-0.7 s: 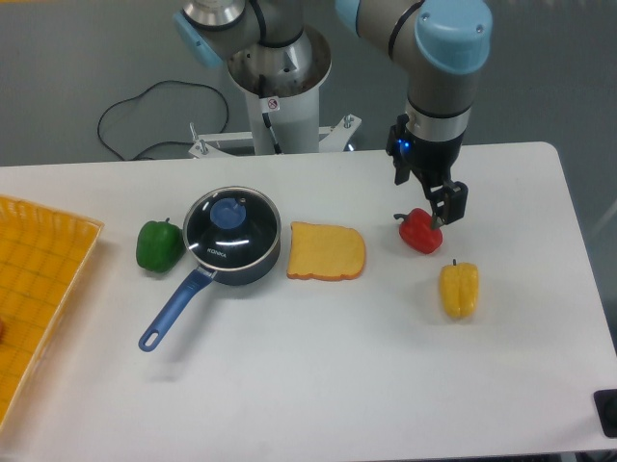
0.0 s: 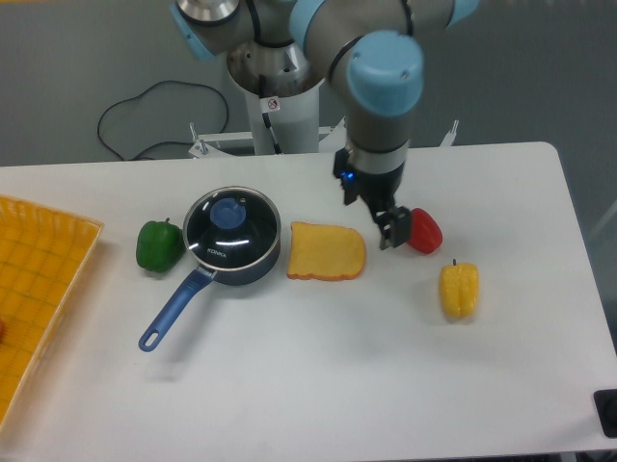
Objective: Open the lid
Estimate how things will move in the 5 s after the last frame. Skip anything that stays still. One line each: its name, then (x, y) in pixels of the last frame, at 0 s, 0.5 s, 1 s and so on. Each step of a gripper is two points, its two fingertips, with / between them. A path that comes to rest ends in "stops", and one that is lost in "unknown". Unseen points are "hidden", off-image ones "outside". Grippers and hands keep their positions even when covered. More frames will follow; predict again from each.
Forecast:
gripper: (387, 245)/(353, 204) (315, 268)/(278, 231) (272, 257)/(235, 223) (249, 225)/(212, 194) (246, 227)/(208, 199) (245, 228)/(208, 200) (244, 228)/(207, 199) (240, 231)/(206, 199) (236, 232)/(202, 201) (239, 229)/(206, 196) (245, 226)/(211, 195)

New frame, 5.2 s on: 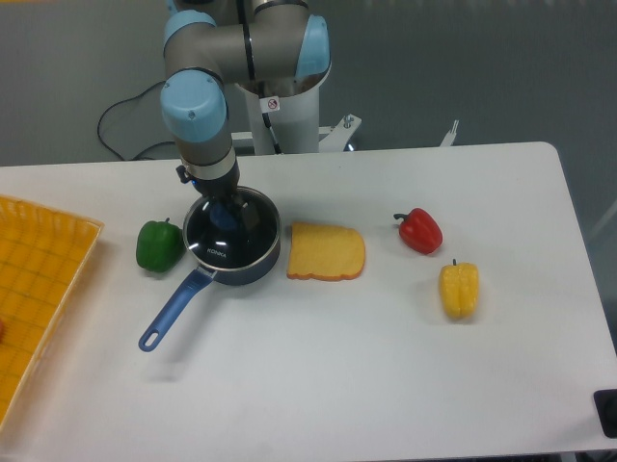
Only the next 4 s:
glass lid with blue knob: (231, 228) (231, 228) (231, 228) (231, 226) (229, 226) (230, 229) (232, 233) (245, 246) (265, 255)
gripper: (245, 226)/(211, 195) (244, 228)/(209, 199) (245, 227)/(209, 198) (242, 226)/(211, 201) (239, 226)/(214, 207) (238, 228)/(216, 211) (240, 232)/(217, 214) (255, 247)/(234, 227) (273, 258)/(253, 238)

